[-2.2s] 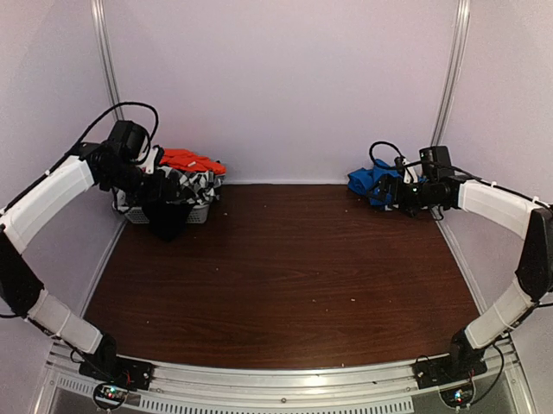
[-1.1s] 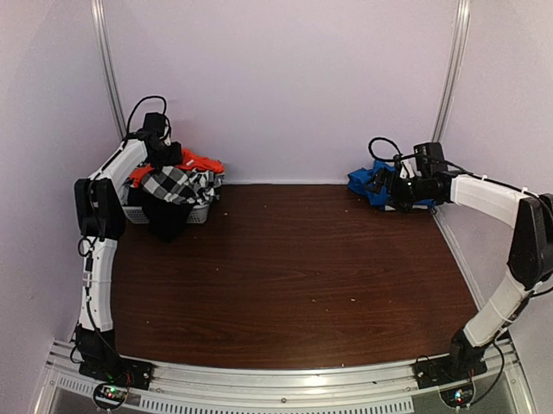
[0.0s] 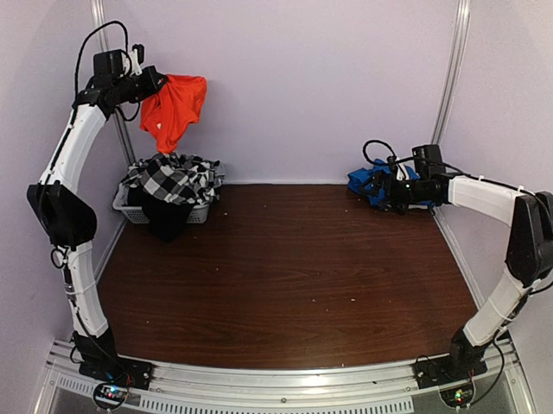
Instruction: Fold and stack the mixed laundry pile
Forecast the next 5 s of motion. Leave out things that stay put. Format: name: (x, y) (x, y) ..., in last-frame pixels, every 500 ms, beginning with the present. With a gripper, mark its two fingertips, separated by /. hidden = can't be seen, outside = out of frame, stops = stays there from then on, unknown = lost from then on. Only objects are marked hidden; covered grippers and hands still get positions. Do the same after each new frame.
orange t-shirt: (173, 109) (245, 190) (287, 292) (292, 305) (305, 305) (349, 305) (349, 305) (344, 301) (314, 278) (301, 272) (302, 277)
left gripper: (167, 78)/(167, 82) (245, 131)/(247, 137) (211, 207)/(212, 223) (191, 230)/(195, 246) (184, 242)/(191, 257) (207, 254)/(214, 268) (274, 286)/(278, 300) (282, 274)/(283, 283) (258, 172)/(258, 175) (248, 169)/(248, 172) (249, 186)/(249, 189)
right gripper: (363, 184)/(370, 194) (363, 183)/(369, 192) (326, 239)/(341, 244) (285, 288)/(295, 281) (266, 319)/(273, 305) (311, 300)/(330, 298) (323, 285)/(343, 290) (345, 278)/(364, 285) (348, 285)/(364, 290) (348, 276)/(362, 276) (288, 287)/(308, 294)

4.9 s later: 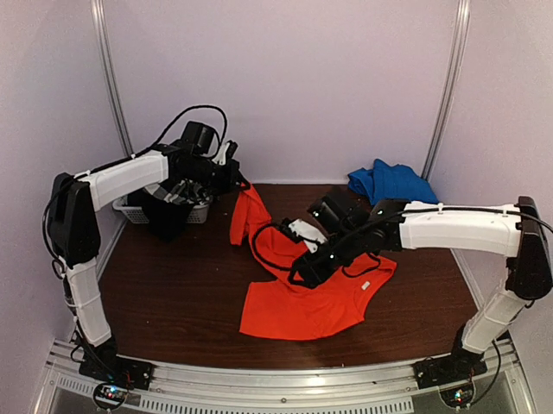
orange t-shirt: (302, 277) (299, 277) (299, 276) (306, 270) (314, 273) (317, 286) (317, 286) (317, 286) (317, 286) (317, 285) (317, 257)
left gripper: (250, 185)/(249, 188) (247, 193)/(247, 197) (246, 196)/(246, 200) (229, 212)/(228, 215) (208, 227)/(209, 234) (197, 243)/(204, 254) (207, 269)/(212, 278) (229, 289)/(223, 294) (229, 284)/(220, 290) (227, 279)/(223, 283) (225, 179)/(224, 182)
right gripper: (289, 280)/(309, 287) (281, 332)/(299, 338) (304, 336)/(320, 345) (359, 265)/(366, 272) (397, 208)/(397, 212) (397, 208)/(397, 212) (401, 209)/(401, 213) (401, 208)/(401, 212) (404, 209)/(404, 213) (405, 209)/(405, 213) (423, 167)/(423, 172)

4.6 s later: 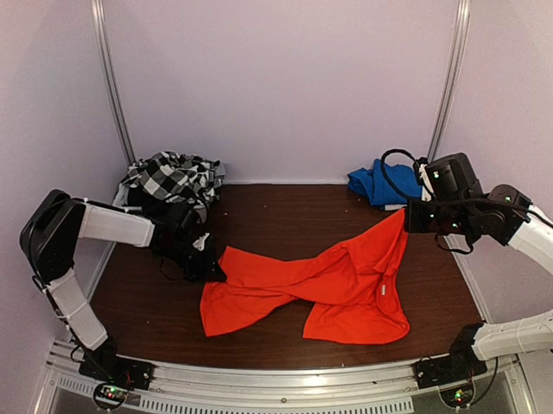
orange t-shirt: (317, 285) (317, 246) (321, 233) (324, 221) (322, 244) (315, 298) (314, 295) (310, 287) (307, 280) (306, 275) (307, 274)
left gripper: (226, 278)/(225, 281) (225, 143)/(224, 146) (205, 116)/(204, 120) (185, 91)/(184, 95) (189, 107)/(191, 116) (226, 175)/(232, 191) (238, 202)/(245, 218) (233, 211)/(240, 228) (229, 220)/(234, 239) (226, 228)/(231, 247) (225, 236)/(231, 255)
right gripper: (405, 209)/(405, 213) (429, 152)/(429, 157) (449, 120)/(450, 125) (469, 88)/(470, 93) (451, 104)/(452, 115) (397, 188)/(402, 202) (389, 224)/(405, 231) (381, 217)/(396, 225) (373, 210)/(387, 218) (378, 227)/(390, 234) (394, 263)/(403, 269)

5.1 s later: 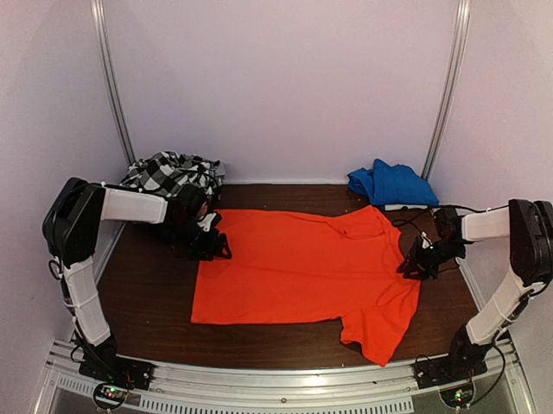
orange t-shirt: (308, 273) (306, 272) (305, 272) (305, 272) (305, 272) (305, 272) (305, 272) (306, 273) (305, 274) (304, 264) (305, 257)
left gripper: (225, 237)/(231, 257) (214, 241)/(223, 262) (207, 251)/(216, 272) (205, 257)/(213, 278) (203, 264)/(211, 286) (188, 292)/(198, 311) (191, 308)/(195, 317) (192, 316)/(192, 320) (187, 307)/(188, 312) (194, 271)/(194, 275) (203, 255)/(203, 259)
right gripper: (397, 271)/(405, 277) (403, 277)/(413, 286) (399, 313)/(413, 322) (391, 334)/(406, 342) (392, 330)/(406, 337) (398, 327)/(405, 330) (398, 325)/(402, 328) (401, 320)/(403, 324) (405, 310)/(406, 314) (402, 280)/(404, 283) (397, 256)/(399, 258)

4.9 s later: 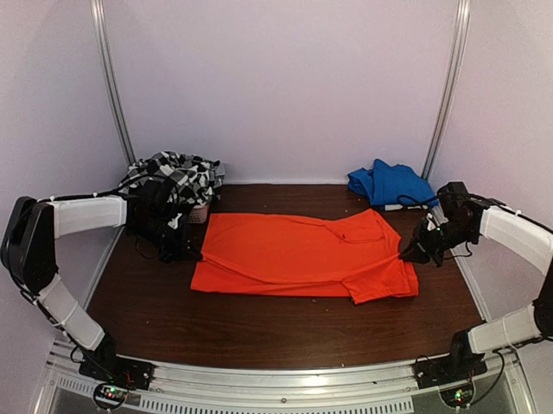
left gripper: (202, 255)/(202, 260) (206, 252)/(206, 256) (206, 250)/(206, 253) (201, 256)/(201, 259) (197, 249)/(196, 254) (189, 240)/(182, 258) (185, 262)/(190, 277) (195, 271)/(189, 280) (198, 273)/(189, 280) stops
right gripper: (398, 256)/(400, 259) (389, 253)/(391, 256) (388, 253)/(391, 256) (387, 249)/(390, 252) (390, 247)/(394, 251) (400, 242)/(410, 252) (404, 268)/(416, 279) (404, 274)/(414, 284) (402, 275)/(412, 283) (400, 274)/(410, 281) (403, 277)/(412, 283)

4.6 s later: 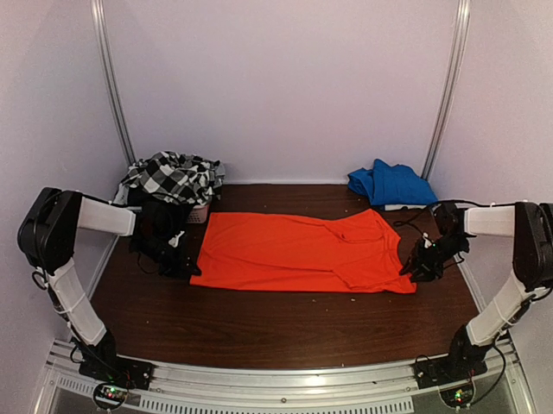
orange t-shirt: (303, 253) (303, 255) (303, 257) (302, 260) (302, 263) stops
left gripper: (201, 273)/(192, 279) (198, 274)/(192, 279) (195, 275)/(192, 279) (192, 270)/(192, 276) (189, 258)/(192, 269) (196, 259)/(188, 268) (203, 262)/(191, 270) (207, 263)/(197, 270) (208, 257)/(198, 265) (207, 255)/(197, 261) (206, 259)/(196, 261)
right gripper: (399, 273)/(410, 280) (404, 278)/(412, 283) (408, 283)/(413, 286) (409, 283)/(415, 287) (406, 279)/(417, 287) (400, 279)/(411, 287) (394, 287)/(405, 293) (392, 292)/(400, 295) (391, 291)/(396, 292) stops

